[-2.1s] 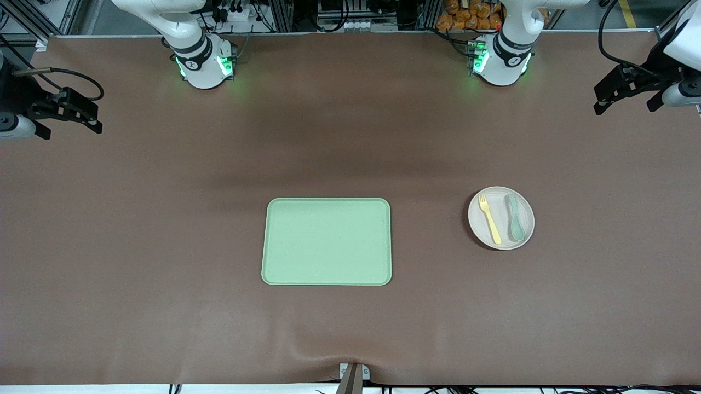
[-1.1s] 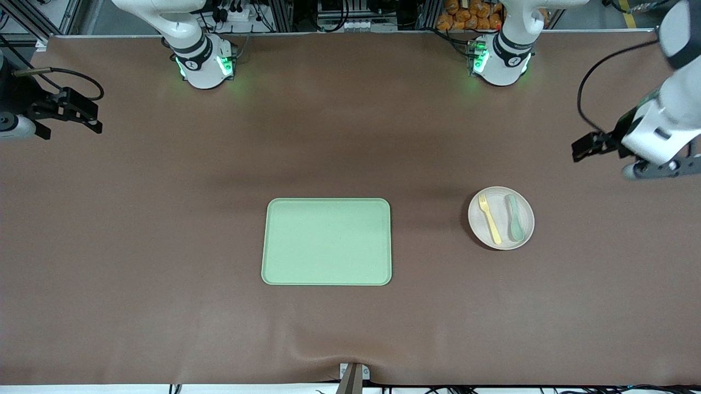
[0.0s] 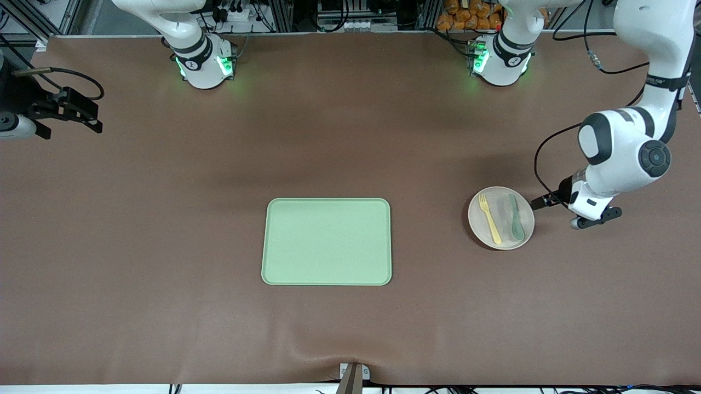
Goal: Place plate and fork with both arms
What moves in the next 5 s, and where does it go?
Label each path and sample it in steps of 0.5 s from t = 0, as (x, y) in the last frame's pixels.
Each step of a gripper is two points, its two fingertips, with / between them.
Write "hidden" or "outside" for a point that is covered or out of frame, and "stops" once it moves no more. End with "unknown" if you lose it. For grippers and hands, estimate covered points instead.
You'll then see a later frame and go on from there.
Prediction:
beige round plate: (501, 218) (501, 218) (499, 220) (496, 225) (464, 235) (424, 233) (383, 230) (347, 227) (351, 230) stops
yellow fork: (490, 219) (490, 219) (489, 221) (488, 226) (454, 237) (414, 234) (374, 230) (338, 226) (343, 228) stops
pale green spoon: (515, 217) (515, 217) (514, 219) (512, 224) (482, 236) (441, 236) (399, 234) (361, 232) (366, 234) stops
robot's left gripper: (532, 208)/(554, 200) (524, 212)/(542, 205) (525, 210)/(528, 209) (524, 213)/(525, 213) (496, 228)/(498, 228) (444, 230)/(445, 230) (385, 227)/(386, 227) (377, 226)/(378, 226) (380, 228)/(382, 228) (379, 234)/(387, 234) (406, 226)/(439, 228)

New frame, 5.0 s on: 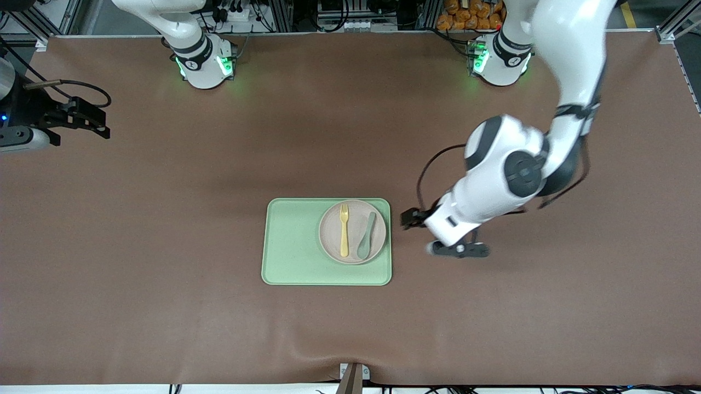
yellow fork: (344, 230) (344, 230) (344, 230) (344, 230) (344, 230) (344, 230) (344, 230) (344, 230) (344, 231) (343, 233) (324, 244)
robot's left gripper: (408, 225)/(440, 228) (531, 186)/(571, 184) (574, 176)/(616, 171) (579, 165)/(623, 163) (584, 153)/(629, 151) (583, 154)/(629, 153) (582, 162)/(627, 161) stops
robot's right gripper: (62, 141)/(108, 135) (108, 157)/(150, 146) (200, 181)/(238, 171) (284, 214)/(318, 208) (314, 231)/(346, 227) (326, 233)/(347, 231) (331, 231)/(349, 230) (333, 231)/(349, 229) (334, 230)/(348, 228) (340, 230)/(344, 230) (321, 245)/(325, 245)

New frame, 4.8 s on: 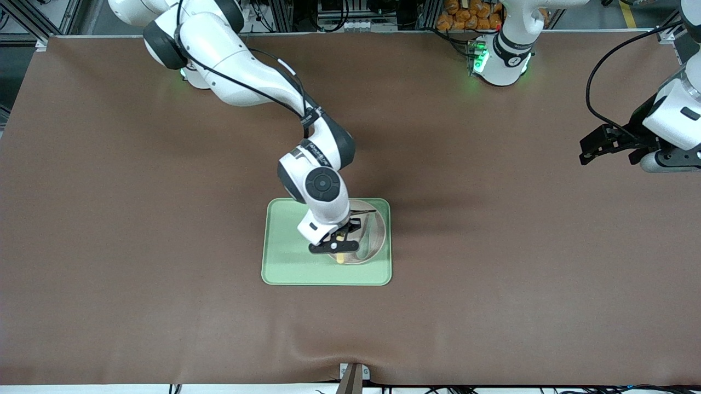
yellow fork: (341, 235) (304, 253) (294, 251) (298, 246) stops
robot's left gripper: (583, 162)/(628, 161) (583, 161)/(628, 160) (582, 161)/(627, 160) (581, 162)/(626, 161) (581, 162)/(626, 161) (582, 162)/(627, 161) (582, 162)/(627, 161) (587, 154)/(632, 153) (588, 149)/(635, 148) stops
robot's right gripper: (336, 234)/(341, 234) (299, 255)/(303, 255) (293, 248)/(298, 248) (297, 243)/(301, 243) (293, 242)/(305, 242) (274, 242)/(304, 242) (208, 243)/(242, 246) (146, 202)/(185, 207) (87, 143)/(131, 147) (94, 135)/(137, 138) (77, 143)/(121, 146)

